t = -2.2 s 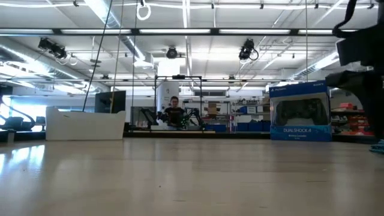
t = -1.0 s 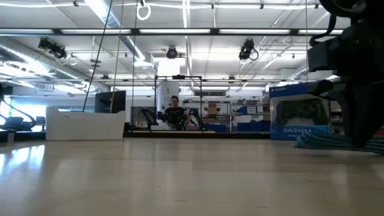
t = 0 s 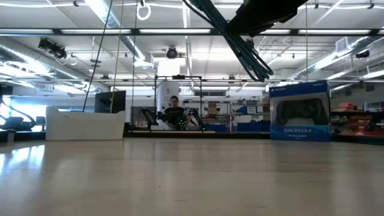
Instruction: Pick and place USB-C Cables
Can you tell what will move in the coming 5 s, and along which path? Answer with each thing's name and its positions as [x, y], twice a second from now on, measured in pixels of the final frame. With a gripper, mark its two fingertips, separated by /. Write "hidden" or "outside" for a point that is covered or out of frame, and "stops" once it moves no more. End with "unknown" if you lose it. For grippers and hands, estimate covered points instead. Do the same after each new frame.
teal braided cable bundle: [229, 33] [225, 32] [221, 31] [200, 52] [162, 70] [117, 89] [100, 98] [115, 98] hidden hidden hidden
robot's left gripper: outside outside outside [182, 10]/[182, 9] [154, 53]/[155, 53] [115, 67]/[115, 68] [101, 77]/[101, 77] [117, 72]/[117, 72] [94, 96]/[94, 97] [80, 99]/[82, 102] [77, 92]/[81, 99]
robot's right gripper: [228, 31]/[227, 31] [221, 25]/[220, 26] [219, 25]/[218, 26] [218, 20]/[215, 24] [220, 22]/[217, 26] [231, 37]/[227, 41] [242, 67]/[238, 70] stops

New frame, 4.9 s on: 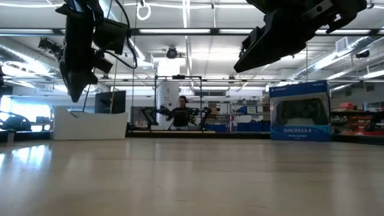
robot's left gripper: [72, 95]/[76, 102] [133, 73]/[137, 73] [169, 41]/[167, 32] [159, 16]/outside [150, 0]/outside outside outside outside [144, 1]/outside [151, 5]/outside [163, 23]/[161, 7]
robot's right gripper: [241, 67]/[237, 69] [249, 79]/[245, 81] [344, 105]/[333, 110] outside outside outside outside outside outside [244, 60]/[244, 61] outside

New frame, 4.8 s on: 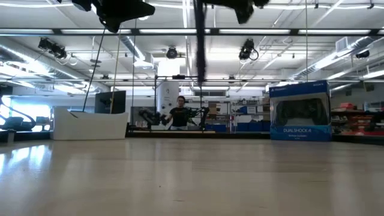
black cable bundle: [200, 40] [184, 29] [173, 25] [171, 29] [161, 34] [133, 51] [103, 79] [89, 91] hidden hidden hidden
robot's left gripper: [154, 10]/outside [173, 18]/[172, 2] [180, 38]/[182, 26] [179, 40]/[180, 33] [171, 40]/[171, 39] [135, 63]/[136, 63] [99, 86]/[100, 87] [87, 101]/[90, 103] [88, 106]/[94, 109] [90, 106]/[98, 109] [99, 113]/[106, 115]
robot's right gripper: outside outside outside outside outside/[182, 1] outside/[182, 5] stops

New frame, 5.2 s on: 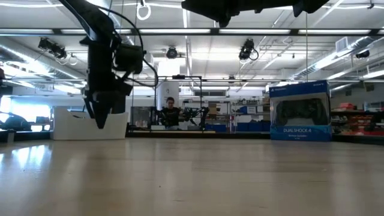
white plastic bin: [90, 125] [93, 125] [112, 124] [144, 117] [173, 118] [193, 124] stops
robot's left gripper: [96, 123]/[102, 128] [102, 129]/[106, 132] [122, 130]/[122, 130] [153, 108]/[153, 108] [182, 119]/[182, 119] [198, 130]/[198, 130] [200, 131]/[200, 131] [201, 130]/[201, 130] [201, 129]/[202, 129] [210, 79]/[211, 76] [171, 56]/[171, 53]
robot's right gripper: outside/[182, 4] outside/[183, 8] outside outside/[226, 6] [232, 4]/[230, 12] outside/[238, 1] outside/[238, 1] outside/[238, 1] outside/[238, 1] outside/[239, 1] outside/[246, 5]

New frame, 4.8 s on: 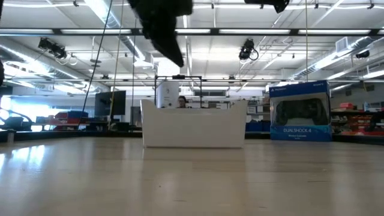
robot's left gripper: [184, 65]/[184, 62] [148, 34]/[148, 29] [115, 26]/[112, 20] [110, 33]/[107, 27] [109, 38]/[106, 32] [107, 38]/[104, 32] [108, 47]/[104, 42] [106, 69]/[102, 66] [107, 68]/[105, 65] stops
robot's right gripper: outside/[245, 1] outside/[253, 5] [281, 12]/[277, 23] [282, 37]/[280, 44] [280, 56]/[278, 62] [282, 61]/[279, 67] [283, 62]/[280, 68] [283, 64]/[280, 69] [281, 73]/[280, 76] stops

